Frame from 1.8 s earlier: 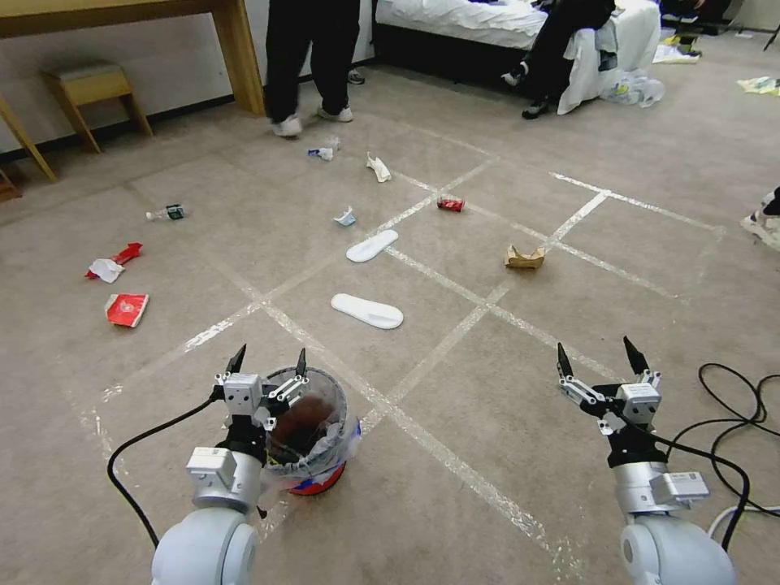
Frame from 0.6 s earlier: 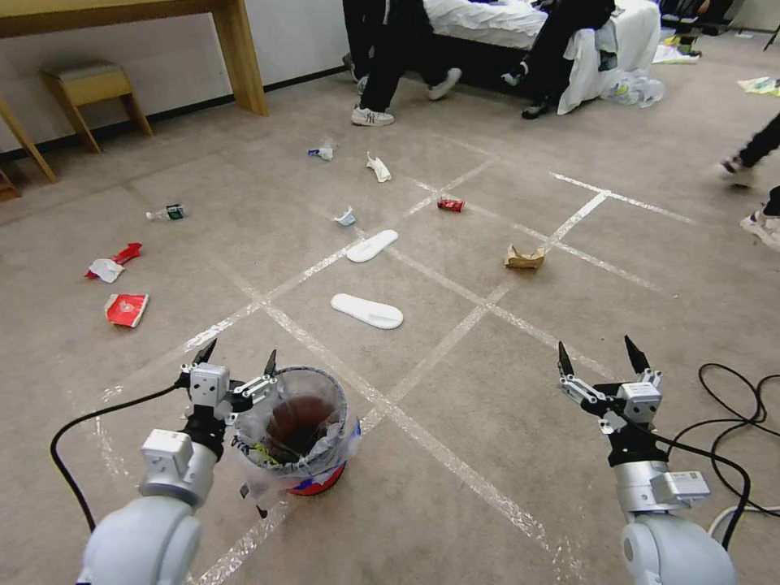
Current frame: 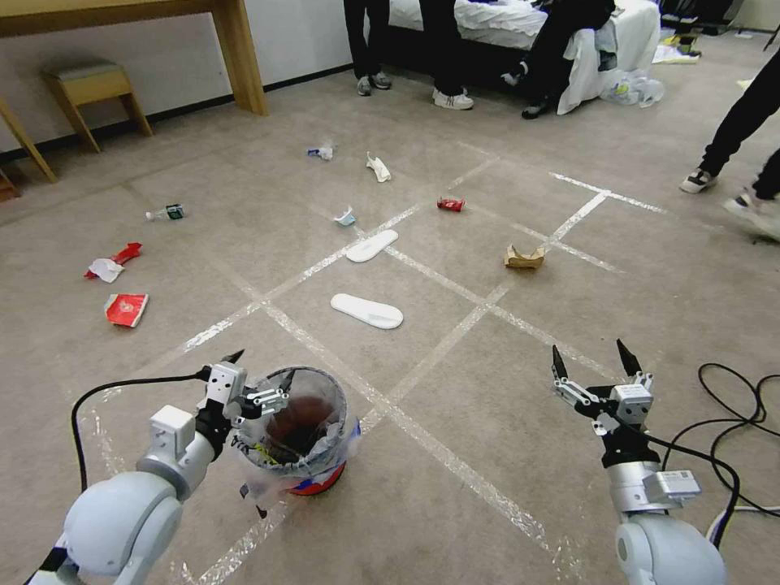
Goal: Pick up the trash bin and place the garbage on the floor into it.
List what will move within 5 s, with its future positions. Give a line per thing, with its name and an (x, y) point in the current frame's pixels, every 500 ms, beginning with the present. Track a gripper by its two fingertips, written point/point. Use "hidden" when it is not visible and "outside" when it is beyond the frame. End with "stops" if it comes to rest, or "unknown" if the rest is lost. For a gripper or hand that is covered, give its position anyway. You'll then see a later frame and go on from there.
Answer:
robot's left gripper: (242, 356)/(294, 376) (242, 380)/(290, 399) (211, 369)/(260, 387) (225, 370)/(271, 387) (239, 367)/(283, 382) (247, 378)/(290, 392) (252, 394)/(294, 407) (254, 399)/(295, 411) (252, 401)/(292, 412) (248, 404)/(289, 414) (258, 401)/(296, 412)
robot's right gripper: (621, 344)/(557, 348) (618, 345)/(555, 349) (613, 349)/(550, 353) (615, 353)/(553, 356) (622, 353)/(560, 355) (620, 353)/(558, 355) (618, 353)/(557, 355) (618, 355)/(557, 357) (615, 357)/(555, 359) stops

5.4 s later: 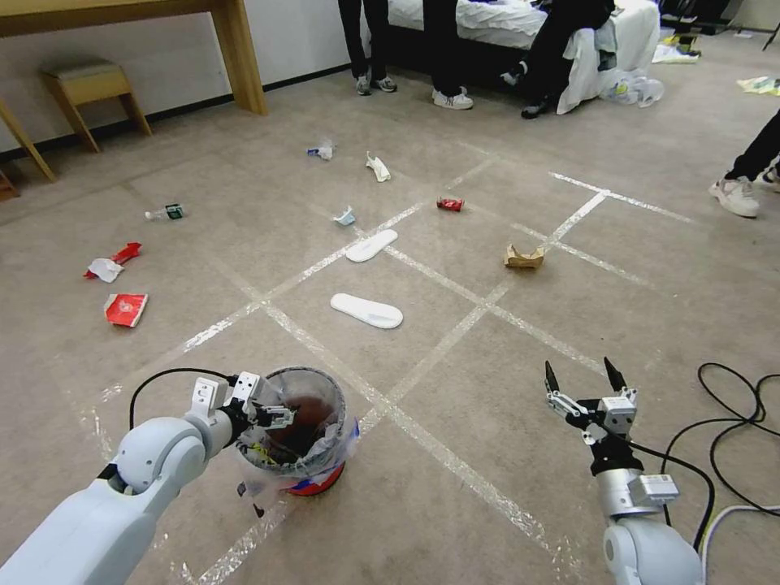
red trash bin with plastic liner: (297, 431) (297, 431) (297, 431) (299, 431) (302, 431) (306, 432) (311, 434) (314, 431) stops
robot's left gripper: (257, 394)/(299, 406) (245, 388)/(287, 400) (238, 387)/(279, 397) (248, 396)/(288, 406) (259, 398)/(292, 406) (272, 403)/(284, 406) (273, 406)/(281, 407) (273, 406)/(278, 407) (274, 407)/(276, 407) (281, 401)/(282, 401) (283, 396)/(284, 396)

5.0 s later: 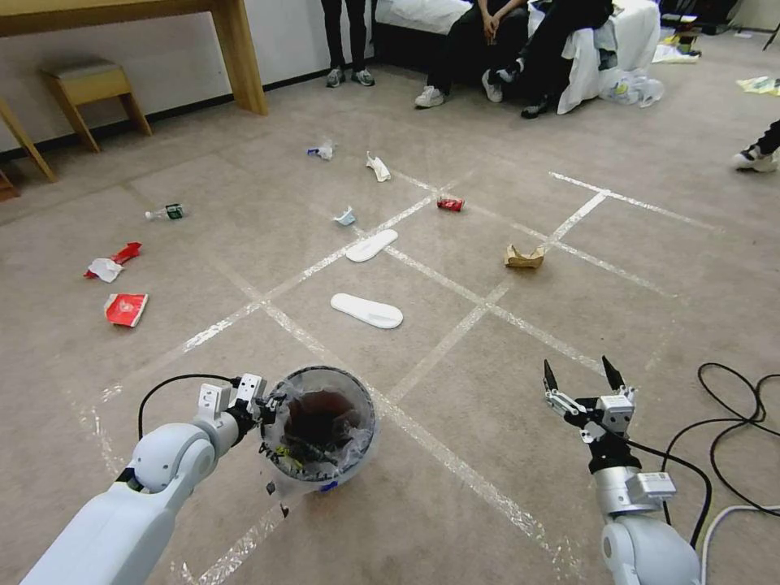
red trash bin with plastic liner: (319, 428) (331, 424) (343, 420) (340, 426) (347, 435) (358, 442) (365, 442) (366, 441) (361, 437) stops
white slipper: (367, 311) (367, 311) (367, 311) (367, 311) (367, 311) (367, 311) (367, 311) (367, 312) (367, 324) (369, 367) (378, 438)
robot's left gripper: (283, 396)/(284, 396) (291, 391)/(292, 391) (304, 386)/(305, 386) (307, 387)/(307, 387) (302, 402)/(303, 402) (320, 397)/(320, 398) stops
robot's right gripper: (606, 360)/(548, 363) (608, 359)/(550, 362) (621, 363)/(561, 365) (626, 360)/(565, 363) (614, 361)/(554, 364) (610, 360)/(550, 364) (609, 363)/(549, 367) stops

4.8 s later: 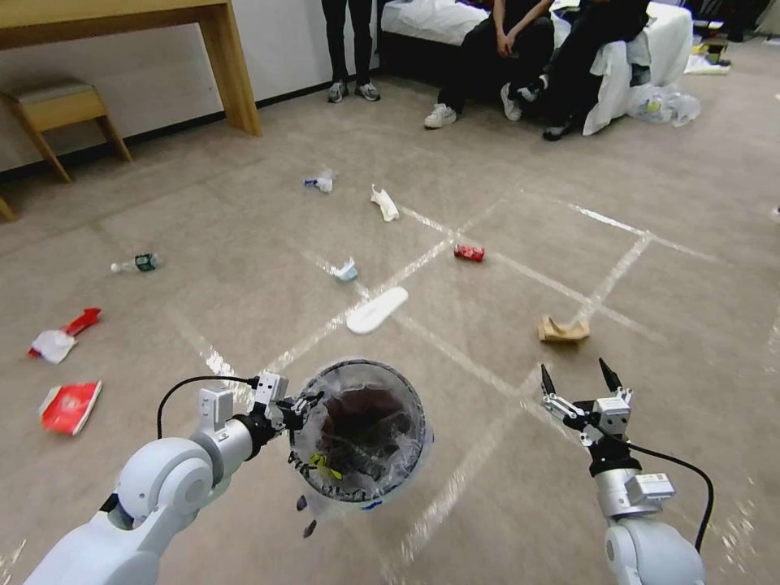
red trash bin with plastic liner: (360, 435) (362, 434) (363, 435) (361, 435) (356, 433) (351, 431) (342, 420) (339, 418) (338, 417) (330, 409) (325, 395)
white slipper: (373, 406) (380, 455) (380, 460) (387, 461) (393, 461) (412, 462) (432, 464) stops
robot's left gripper: (320, 393)/(320, 393) (322, 395)/(322, 395) (321, 397)/(322, 397) (320, 395)/(320, 395) (315, 394)/(316, 394) (311, 394)/(312, 394) (303, 385)/(304, 386) (298, 384)/(298, 384) (297, 385)/(298, 385) (289, 375)/(289, 376) (282, 364)/(282, 364)
robot's right gripper: (603, 362)/(545, 367) (604, 363)/(546, 367) (593, 366)/(536, 372) (591, 367)/(534, 374) (583, 368)/(527, 377) (577, 373)/(522, 383) (570, 378)/(516, 390) (564, 381)/(511, 394) (553, 393)/(503, 411) (550, 400)/(503, 420) (536, 402)/(491, 424)

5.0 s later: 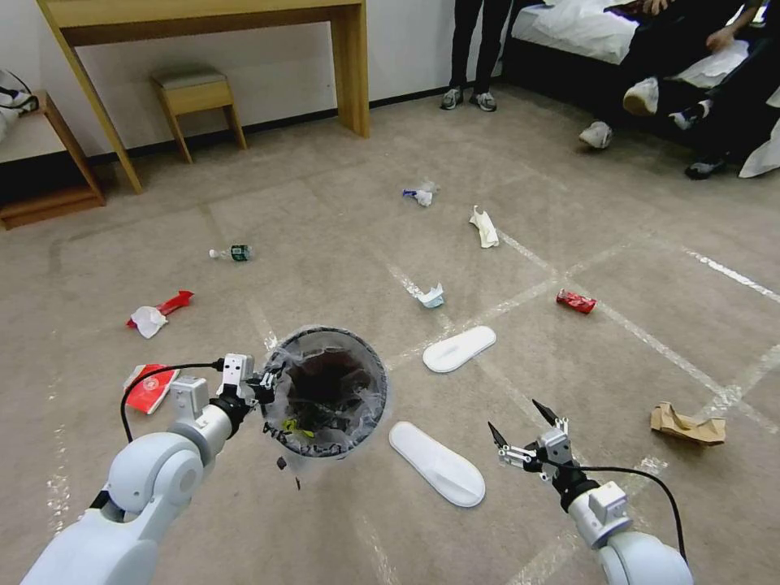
red trash bin with plastic liner: (325, 395) (319, 392) (318, 390) (317, 389) (316, 389) (316, 389) (314, 389) (311, 389) (313, 391) stops
robot's right gripper: (536, 402)/(491, 424) (536, 395)/(494, 418) (514, 408)/(476, 429) (481, 421)/(447, 444) (468, 428)/(436, 454) (476, 448)/(446, 477) (470, 464)/(442, 495) (463, 468)/(436, 499) (467, 467)/(440, 497) (474, 465)/(448, 494) (472, 462)/(446, 489)

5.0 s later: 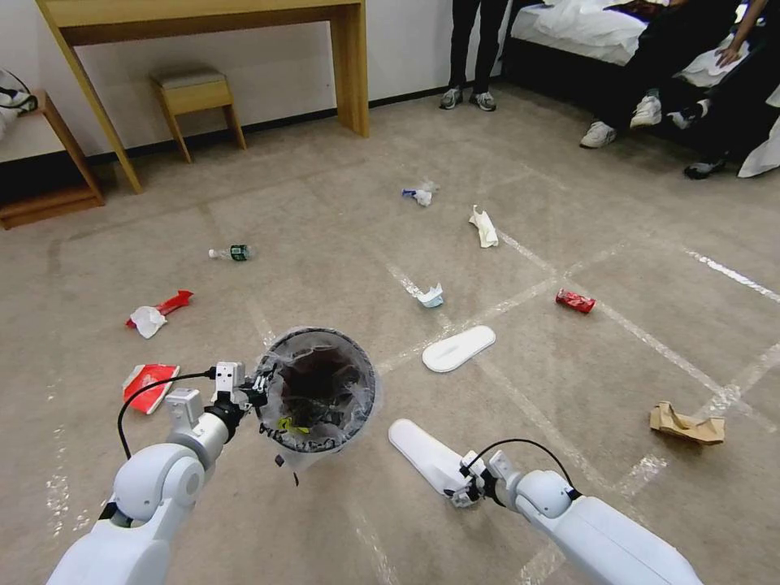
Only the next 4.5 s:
red trash bin with plastic liner: (317, 395) (317, 396) (318, 396) (319, 396) (319, 396) (319, 396) (322, 398) (328, 401) (336, 406) (343, 410)
white slipper: (434, 462) (423, 456) (423, 456) (424, 456) (426, 454) (432, 450) (440, 447) (451, 418) (462, 370) (472, 323)
robot's left gripper: (273, 366)/(274, 366) (274, 369)/(274, 369) (274, 369)/(275, 369) (274, 367)/(275, 367) (278, 368)/(279, 368) (277, 369)/(277, 369) (278, 369)/(279, 369) (280, 369)/(280, 369) (286, 372)/(287, 372) (298, 376)/(299, 376)
robot's right gripper: (472, 462)/(446, 489) (457, 459)/(432, 487) (457, 460)/(432, 487) (459, 460)/(433, 487) (467, 460)/(441, 486) (470, 463)/(451, 482) (468, 468)/(461, 476) (470, 463)/(469, 464) (469, 425)/(468, 425) (484, 364)/(483, 364)

